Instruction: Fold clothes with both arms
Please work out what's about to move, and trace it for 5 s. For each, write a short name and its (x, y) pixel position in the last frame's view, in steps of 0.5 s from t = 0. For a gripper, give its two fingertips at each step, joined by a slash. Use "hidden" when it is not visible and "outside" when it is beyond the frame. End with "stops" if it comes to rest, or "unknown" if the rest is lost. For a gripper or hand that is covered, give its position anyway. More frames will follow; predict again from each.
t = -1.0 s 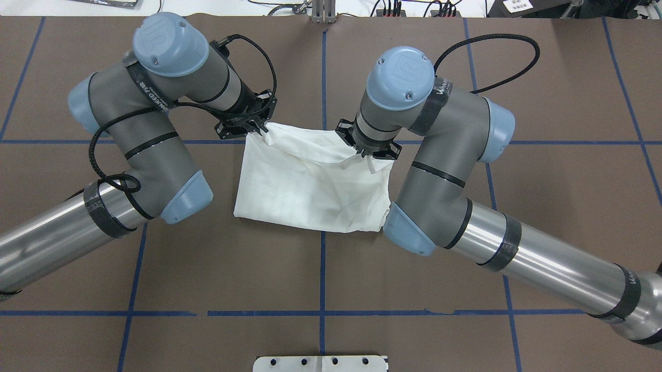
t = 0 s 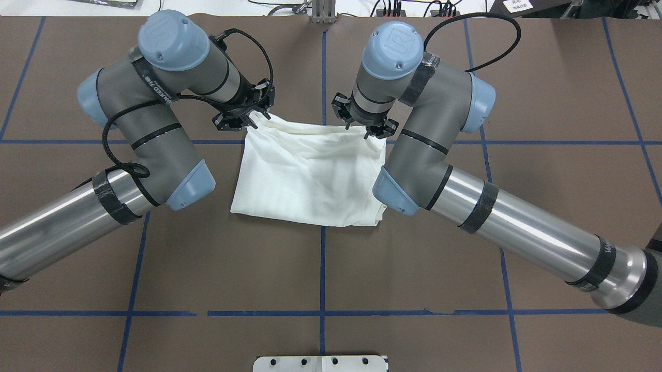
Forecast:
robot's left gripper: (256, 125)/(266, 118) (237, 118)/(266, 94) (208, 108)/(243, 87) (197, 106)/(233, 86) (197, 106)/(233, 86) (192, 99)/(229, 79) (110, 89)/(153, 78) outside/(8, 82) outside outside outside
robot's right gripper: (350, 127)/(364, 135) (340, 113)/(375, 131) (320, 138)/(357, 148) (321, 145)/(358, 146) (348, 129)/(382, 125) (361, 109)/(397, 105) (425, 56)/(463, 57) (544, 51)/(583, 45) (643, 71)/outside outside outside

